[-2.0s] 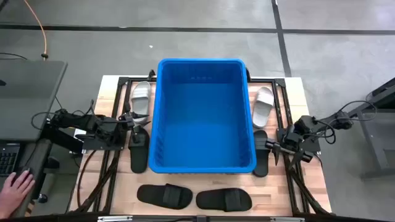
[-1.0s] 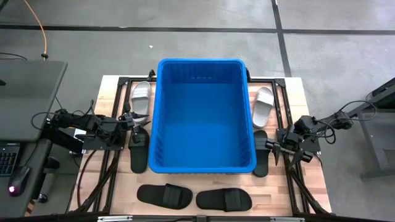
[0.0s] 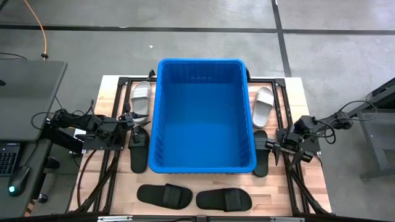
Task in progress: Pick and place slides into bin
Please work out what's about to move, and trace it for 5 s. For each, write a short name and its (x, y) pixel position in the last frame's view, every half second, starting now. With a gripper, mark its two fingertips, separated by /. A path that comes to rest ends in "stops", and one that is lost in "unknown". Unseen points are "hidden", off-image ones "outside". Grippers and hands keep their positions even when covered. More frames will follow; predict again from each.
robot's left gripper: (149, 116)/(151, 121) (149, 115)/(151, 121) (149, 112)/(150, 116) (146, 107)/(146, 110) (146, 109)/(145, 112) (146, 109)/(145, 112) (146, 108)/(145, 110) stops
robot's right gripper: (288, 170)/(276, 166) (288, 170)/(276, 166) (283, 168)/(272, 162) (278, 132)/(271, 124) (280, 98)/(273, 97) (276, 96)/(270, 96) (275, 95)/(269, 96) (283, 97)/(274, 96) (262, 123)/(262, 118) (271, 149)/(272, 141) (275, 169)/(277, 161)

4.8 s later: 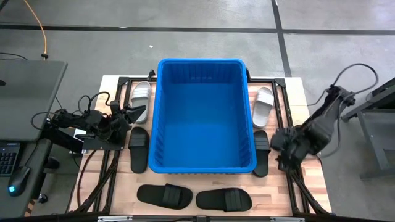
black slide sandal: (261, 154) (261, 154) (261, 154) (261, 154) (261, 154) (265, 158) (273, 167) (279, 174) (284, 181) (254, 151) (227, 123)
robot's right gripper: (276, 160)/(278, 151) (271, 169)/(273, 161) (264, 160)/(266, 152) (264, 154)/(266, 146) (263, 147)/(266, 143) (268, 147)/(268, 147) (284, 158)/(284, 158) (295, 170)/(295, 170) (285, 172)/(285, 172) (259, 135)/(259, 135) (230, 108)/(230, 108)

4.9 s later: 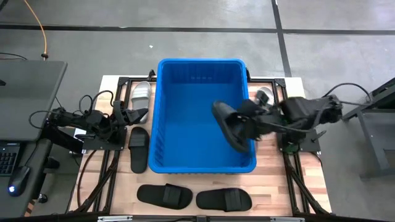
blue plastic bin: (202, 115) (203, 116) (206, 116) (211, 117) stops
black slide sandal: (230, 126) (212, 111) (198, 100) (195, 101) (192, 99) (192, 99) (192, 104) (190, 108) (189, 112) (188, 113) (183, 129)
robot's left gripper: (149, 110)/(147, 110) (156, 112)/(154, 111) (170, 115)/(169, 115) (177, 111)/(176, 111) (180, 111)/(181, 111) (187, 114)/(187, 115) (187, 116)/(188, 117) (186, 114)/(187, 115) (188, 116)/(188, 117) (186, 122)/(186, 123) (178, 137)/(177, 138)
robot's right gripper: (235, 112)/(235, 112) (210, 99)/(210, 99) (204, 86)/(204, 86) (201, 88)/(201, 88) (198, 84)/(198, 84) (197, 85)/(197, 85) (199, 88)/(199, 88) (193, 94)/(193, 94) (188, 101)/(188, 101) (199, 104)/(200, 100) (214, 103)/(215, 96)

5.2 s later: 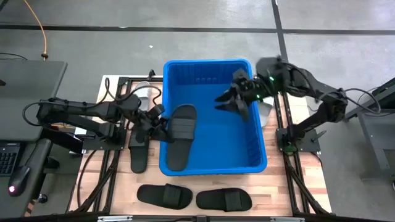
black slide sandal: (181, 137) (188, 131) (189, 132) (190, 132) (192, 129) (200, 113) (199, 103) (200, 90) (202, 82) (200, 83) (201, 87)
robot's left gripper: (175, 140)/(174, 141) (180, 133)/(179, 135) (181, 133)/(180, 135) (181, 133)/(180, 135) (182, 133)/(182, 134) (184, 126)/(181, 136) (173, 95)/(176, 108) (144, 71)/(151, 83) (145, 71)/(152, 84) (147, 74)/(151, 88) (148, 73)/(151, 89)
robot's right gripper: (215, 107)/(214, 101) (211, 96)/(210, 94) (206, 106)/(205, 104) (203, 114)/(203, 111) (199, 118)/(199, 118) (206, 112)/(206, 112) (214, 91)/(214, 90) (213, 88)/(213, 87) (212, 82)/(213, 82) (207, 83)/(207, 83) (206, 86)/(206, 86)

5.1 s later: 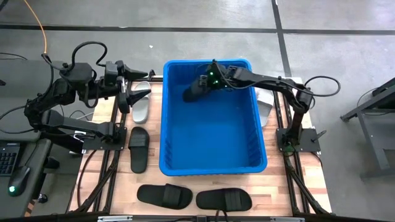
black slide sandal: (201, 88) (201, 91) (200, 94) (199, 96) (195, 97) (193, 98) stops
robot's left gripper: (148, 74)/(151, 90) (148, 74)/(151, 90) (150, 77)/(151, 94) (150, 78)/(151, 95) (150, 77)/(151, 95) (150, 77)/(151, 95) (150, 77)/(151, 95) (149, 76)/(151, 94) (148, 73)/(152, 91) (156, 80)/(158, 98) (159, 82)/(160, 99)
robot's right gripper: (208, 86)/(208, 86) (210, 95)/(210, 95) (210, 95)/(214, 95) (215, 98)/(221, 97) (207, 95)/(212, 95) (202, 97)/(208, 96) (207, 98)/(217, 97) (202, 100)/(211, 100) (208, 83)/(216, 82) (220, 89)/(224, 86) (231, 117)/(234, 110)

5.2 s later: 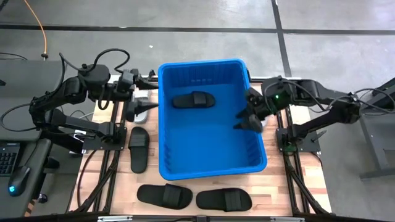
robot's left gripper: (160, 89)/(159, 105) (150, 125)/(144, 141) (143, 133)/(140, 150) (136, 141)/(132, 157) (129, 142)/(124, 157) (125, 147)/(120, 162) (139, 154)/(131, 168) (140, 151)/(130, 162) (138, 146)/(128, 157) (128, 150)/(127, 150) (126, 155)/(126, 155)
robot's right gripper: (234, 127)/(235, 119) (239, 134)/(239, 124) (239, 131)/(241, 120) (239, 129)/(241, 118) (238, 128)/(240, 117) (238, 127)/(240, 115) (238, 126)/(241, 114) (235, 121)/(240, 111) (227, 126)/(232, 116) stops

